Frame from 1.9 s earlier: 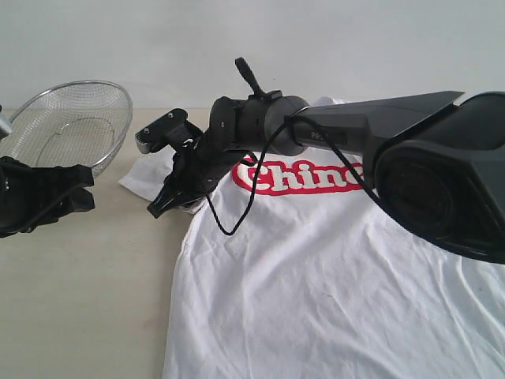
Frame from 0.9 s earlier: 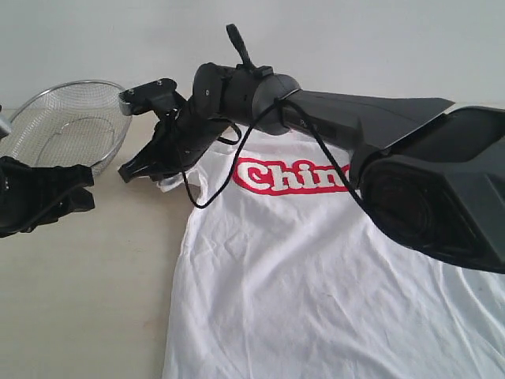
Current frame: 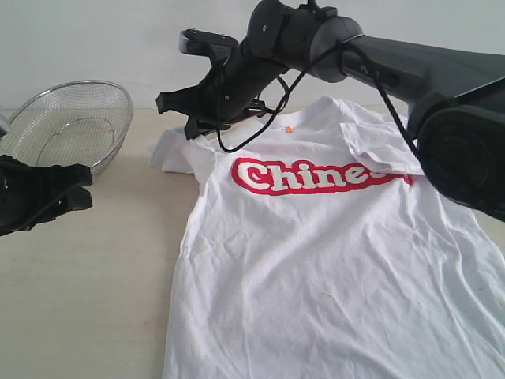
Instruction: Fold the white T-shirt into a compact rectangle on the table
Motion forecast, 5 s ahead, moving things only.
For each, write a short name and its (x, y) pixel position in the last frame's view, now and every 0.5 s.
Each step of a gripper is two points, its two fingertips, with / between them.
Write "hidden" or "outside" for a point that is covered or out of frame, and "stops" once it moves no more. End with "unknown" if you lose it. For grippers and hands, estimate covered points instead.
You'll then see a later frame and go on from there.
robot's right gripper: (187, 135)/(187, 135) (226, 148)/(226, 148) (242, 167)/(242, 167) (265, 173)/(268, 173) (253, 171)/(282, 164) (230, 148)/(257, 131) (230, 159)/(244, 149) (219, 161)/(220, 161) (147, 146)/(148, 146) (158, 120)/(158, 120) (224, 122)/(224, 122)

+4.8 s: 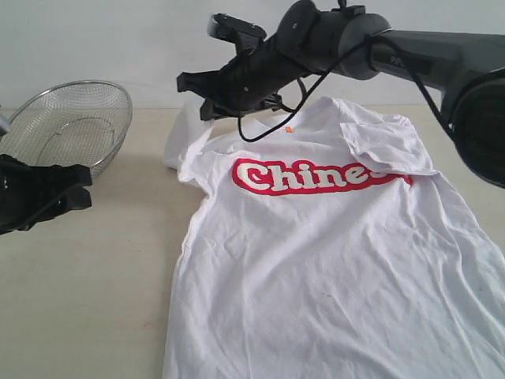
robot's left gripper: (54, 211)/(89, 200) (52, 210)/(88, 199) (52, 210)/(87, 198) (69, 211)/(103, 200) (149, 213)/(156, 210) (171, 209)/(173, 208) (172, 224)/(174, 223) (174, 224)/(176, 223) (175, 224)/(177, 223) (175, 224)/(177, 223) (174, 176)/(176, 175)
robot's right gripper: (200, 114)/(200, 114) (249, 130)/(249, 130) (293, 148)/(293, 149) (253, 135)/(262, 135) (235, 112)/(258, 104) (253, 86)/(275, 81) (208, 123)/(224, 114) (220, 126)/(235, 114) (224, 135)/(232, 128) (236, 115)/(236, 115) (230, 100)/(245, 97)

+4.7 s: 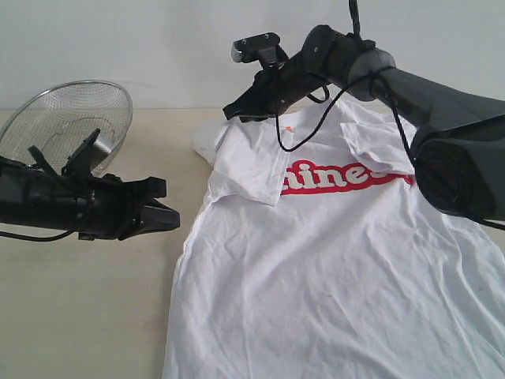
robot's left gripper: (175, 222)/(177, 221) (177, 158)/(179, 157) (193, 136)/(195, 135) (195, 147)/(197, 146) (208, 143)/(210, 143) (207, 144)/(208, 143) (204, 148)/(205, 148) (201, 147)/(203, 146) (200, 122)/(202, 122) (208, 140)/(210, 140) (200, 164)/(202, 164)
robot's right gripper: (240, 117)/(242, 116) (231, 105)/(235, 104) (224, 143)/(224, 143) (210, 156)/(210, 156) (216, 183)/(216, 183) (216, 216)/(216, 216) (204, 245)/(204, 245) (171, 278)/(171, 278) (167, 280)/(167, 280) (196, 247)/(196, 247) (188, 225)/(188, 225)

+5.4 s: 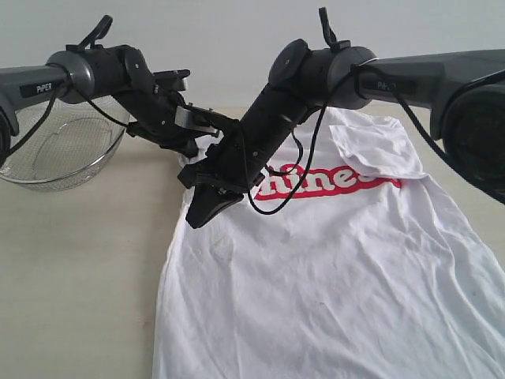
robot's left gripper: (190, 152)/(193, 152) (180, 150)/(182, 150) (208, 162)/(210, 162) (195, 166)/(197, 166) (199, 127)/(201, 127) (193, 131)/(195, 130) (184, 188)/(187, 187) (165, 232)/(168, 231) (132, 275)/(139, 273) (82, 303)/(117, 292) outside/(121, 365)
robot's right gripper: (187, 225)/(188, 225) (191, 226)/(191, 226) (195, 225)/(195, 225) (205, 218)/(206, 218) (261, 162)/(261, 162) (325, 143)/(325, 144) (353, 162)/(353, 162) (400, 154)/(400, 154) (456, 197)/(456, 197) (471, 184)/(471, 184) (443, 276)/(460, 281)

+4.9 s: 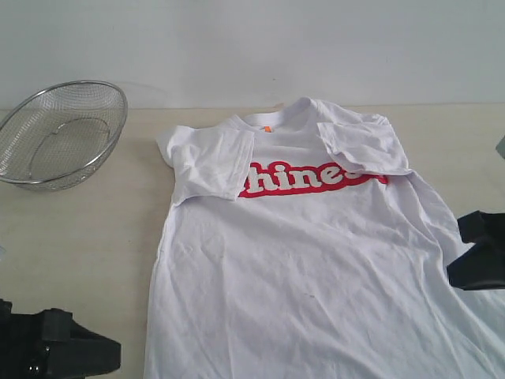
robot's left gripper: (86, 370)/(121, 353) outside outside outside outside outside outside outside outside outside outside
robot's right gripper: (447, 278)/(452, 279) (487, 317)/outside outside outside outside outside outside (384, 316)/(429, 330) outside outside outside

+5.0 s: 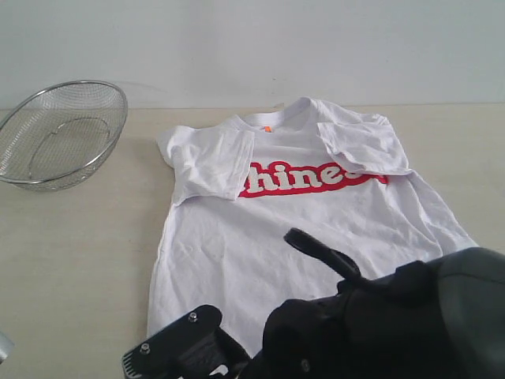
robot's right gripper: outside outside outside outside outside outside outside outside outside outside (191, 334)/(197, 329)

